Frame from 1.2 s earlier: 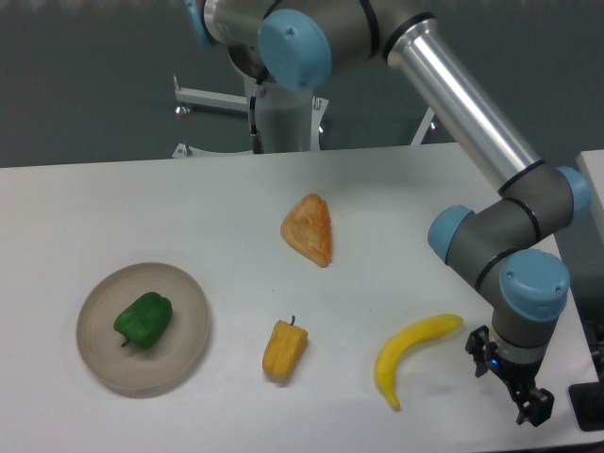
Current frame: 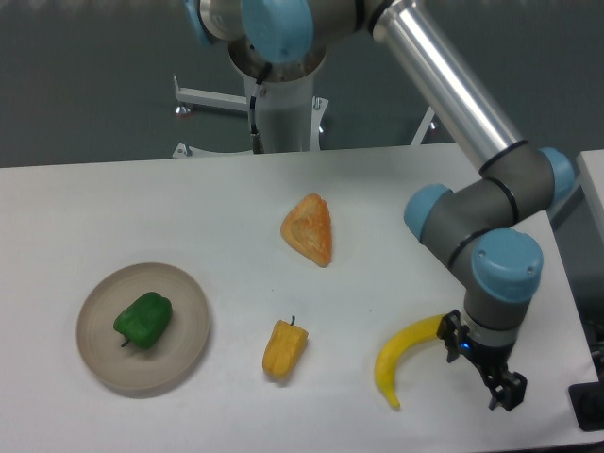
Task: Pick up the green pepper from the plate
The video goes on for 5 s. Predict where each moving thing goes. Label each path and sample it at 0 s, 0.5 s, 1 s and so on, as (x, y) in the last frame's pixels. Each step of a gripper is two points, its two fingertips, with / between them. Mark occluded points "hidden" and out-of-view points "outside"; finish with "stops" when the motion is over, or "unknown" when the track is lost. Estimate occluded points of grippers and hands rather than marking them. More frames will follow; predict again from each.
green pepper: (143, 320) (143, 320) (143, 320) (143, 320) (143, 320) (143, 320) (143, 320) (143, 320) (143, 320) (140, 320) (202, 322)
gripper: (495, 402)/(456, 360) (464, 373)/(422, 333) (449, 364)/(405, 328) (412, 319)/(361, 295) (303, 297)/(251, 281) (215, 298)/(166, 281) (184, 308)/(139, 287) (176, 313)/(131, 290) (168, 322)/(124, 299) (154, 318)/(135, 308) (186, 324)/(168, 315)

